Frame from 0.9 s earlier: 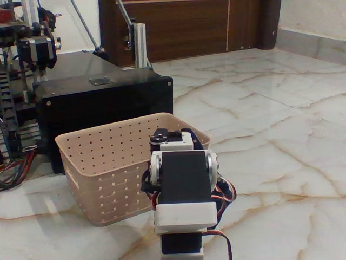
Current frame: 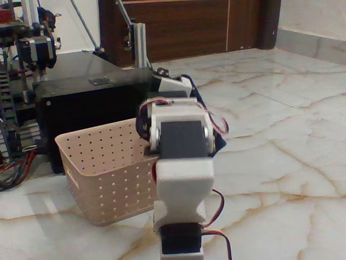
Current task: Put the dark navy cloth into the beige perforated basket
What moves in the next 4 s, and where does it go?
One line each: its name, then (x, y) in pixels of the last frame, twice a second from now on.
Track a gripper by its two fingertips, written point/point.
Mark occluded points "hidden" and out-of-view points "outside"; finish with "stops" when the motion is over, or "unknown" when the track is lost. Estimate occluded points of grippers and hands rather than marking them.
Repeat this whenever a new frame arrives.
dark navy cloth: (199, 119) (170, 139) (140, 158) (129, 166) stops
robot gripper: (168, 91)/(176, 93) (157, 84)/(171, 86) (145, 77)/(166, 80) (144, 77)/(165, 83) (158, 115)/(174, 119) (171, 152)/(181, 154) (174, 147)/(183, 148) (176, 144)/(184, 144) (176, 144)/(185, 144)

